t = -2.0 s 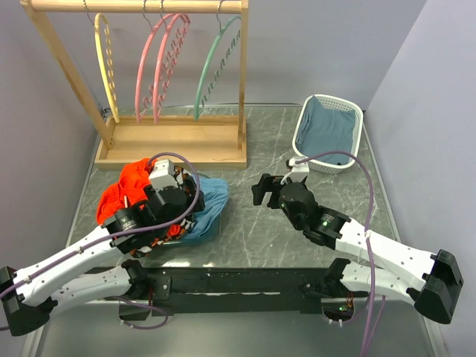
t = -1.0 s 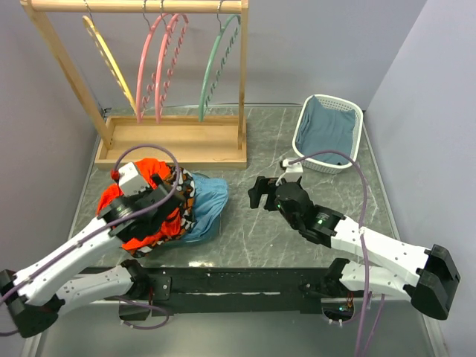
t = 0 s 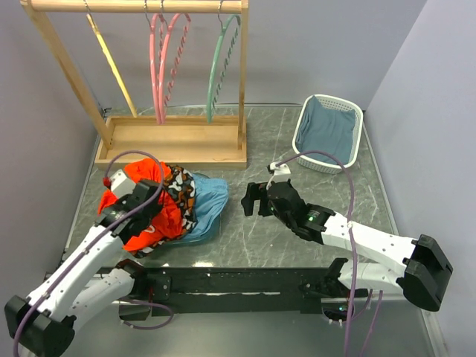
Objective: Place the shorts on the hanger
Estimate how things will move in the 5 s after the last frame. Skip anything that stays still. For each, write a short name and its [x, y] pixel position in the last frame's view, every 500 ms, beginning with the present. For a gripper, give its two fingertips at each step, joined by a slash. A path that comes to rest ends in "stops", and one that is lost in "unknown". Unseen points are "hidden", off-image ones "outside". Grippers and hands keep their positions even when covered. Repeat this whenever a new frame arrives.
orange shorts: [140, 204] [125, 205] [155, 180] [184, 172] [196, 174] [198, 177] [208, 185] [237, 196] [272, 191] [284, 190] [286, 189]
robot's left gripper: [151, 206]/[151, 206] [117, 177]/[117, 176] [138, 139]/[138, 139] [183, 130]/[183, 130] [205, 137]/[205, 137] [210, 141]/[211, 141] [219, 157]/[220, 157] [210, 165]/[233, 167] [232, 208]/[250, 213] [245, 208]/[255, 206] [246, 210]/[257, 207]
robot's right gripper: [243, 200]/[266, 197] [238, 192]/[261, 186] [237, 179]/[262, 173] [230, 203]/[252, 190] [202, 216]/[229, 203] [198, 211]/[226, 201] [235, 198]/[235, 198] [269, 175]/[269, 175] [286, 151]/[286, 151] [287, 149]/[287, 149] [293, 148]/[293, 148]

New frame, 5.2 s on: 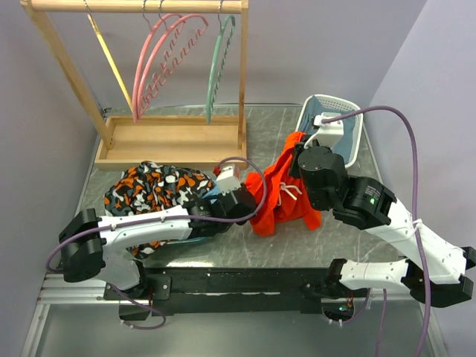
orange shorts: [287, 189] [293, 186] [294, 191] [280, 214] stops
green hanger: [219, 63] [222, 63] [222, 63] [222, 63] [223, 63] [222, 63] [219, 62] [211, 59] [205, 71] [200, 95] [232, 191]
robot's left gripper: [250, 206]/[255, 205] [266, 142]/[266, 142] [244, 152]/[244, 152] [219, 190]/[237, 190] [190, 114]/[216, 110] [205, 81]/[232, 83] [212, 78]/[214, 78] [203, 71]/[206, 71] [194, 86]/[196, 86] [183, 108]/[186, 108] [221, 199]/[223, 200]
robot's right gripper: [296, 148]/[296, 148] [351, 129]/[351, 129] [328, 138]/[328, 138] [297, 189]/[297, 189] [289, 188]/[294, 188] [285, 185]/[291, 186] [285, 186]/[290, 186] [284, 186]/[289, 187] [283, 185]/[290, 186] [283, 184]/[296, 185] [299, 195]/[310, 198]

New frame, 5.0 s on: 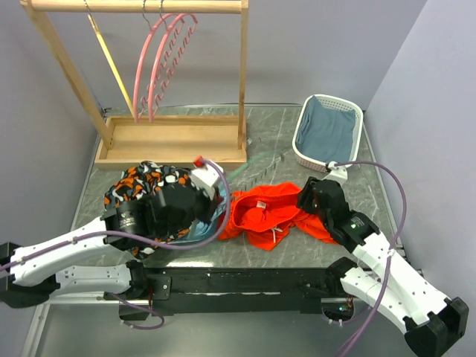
orange shorts: [281, 214] [281, 214] [282, 213] [284, 212] [286, 213] [286, 215] [287, 214] [291, 211] [296, 208] [297, 205] [300, 202]
green hanger: [232, 190] [229, 203] [235, 212] [242, 211] [251, 211] [258, 218] [267, 222] [274, 224] [281, 227] [279, 220] [278, 208]
robot's left gripper: [220, 195]/[222, 196] [212, 211]/[214, 213] [217, 222]/[218, 224] [231, 222]/[233, 223] [238, 226]/[240, 228] [247, 231]/[249, 232] [254, 233]/[256, 235] [250, 216]/[269, 230] [244, 227]/[259, 231] [252, 233]/[252, 233] [247, 237]/[247, 237]
robot's right gripper: [298, 194]/[310, 197] [300, 198]/[309, 200] [303, 195]/[303, 195] [291, 185]/[291, 185] [273, 186]/[290, 187] [292, 179]/[307, 191] [297, 197]/[298, 200] [303, 194]/[305, 197] [302, 186]/[304, 190] [302, 184]/[305, 187] [307, 158]/[309, 162]

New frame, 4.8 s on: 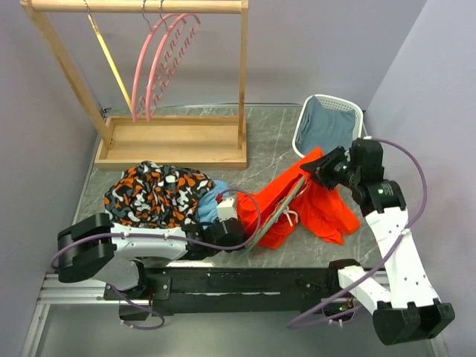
orange shorts: [299, 202] [300, 202] [302, 204] [302, 205] [303, 203] [303, 202] [303, 202] [306, 201] [306, 200] [306, 200] [271, 182]
green hanger: [277, 211] [281, 202] [286, 200] [288, 197] [288, 192] [288, 188] [289, 187] [289, 187] [287, 187] [285, 187] [248, 157]
robot's left gripper: [246, 239]/[246, 239] [247, 236]/[247, 236] [247, 237]/[247, 237] [249, 238]/[249, 238] [250, 239]/[250, 239] [257, 211]/[273, 216] [237, 212]/[256, 224] [251, 222]/[268, 235] [268, 216]/[277, 222] [267, 213]/[270, 215] [235, 196]/[238, 197]
robot's right gripper: [303, 166]/[305, 169] [315, 155]/[316, 159] [323, 152]/[324, 156] [328, 150]/[330, 155] [329, 152]/[331, 157] [318, 148]/[320, 153] [316, 149]/[318, 153] [314, 148]/[315, 152] [314, 148]/[316, 153] [313, 147]/[320, 162] [312, 131]/[330, 148]

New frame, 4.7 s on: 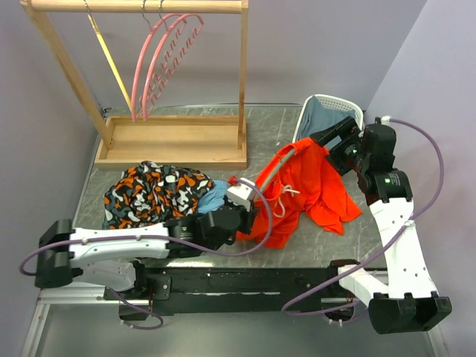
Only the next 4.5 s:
orange shorts: [299, 193] [247, 173] [212, 159] [213, 155] [208, 130] [211, 112] [218, 107] [224, 110] stops
green hanger: [274, 177] [227, 140] [196, 111] [198, 102] [194, 76] [199, 65] [210, 62] [220, 65] [224, 63] [227, 63]
robot's left gripper: [255, 207]/[258, 208] [217, 173]/[221, 175] [175, 156]/[180, 157] [187, 135]/[192, 135] [188, 97]/[193, 97] [187, 80]/[192, 80] [203, 77]/[207, 78] [198, 75]/[225, 78] [183, 98]/[215, 100] [210, 194]/[235, 201]
robot's right gripper: [312, 136]/[325, 155] [312, 131]/[330, 148] [297, 136]/[317, 151] [288, 141]/[310, 155] [279, 147]/[301, 159] [274, 146]/[297, 157] [272, 147]/[296, 158] [269, 150]/[293, 160] [259, 164]/[284, 170] [269, 179]/[292, 186]

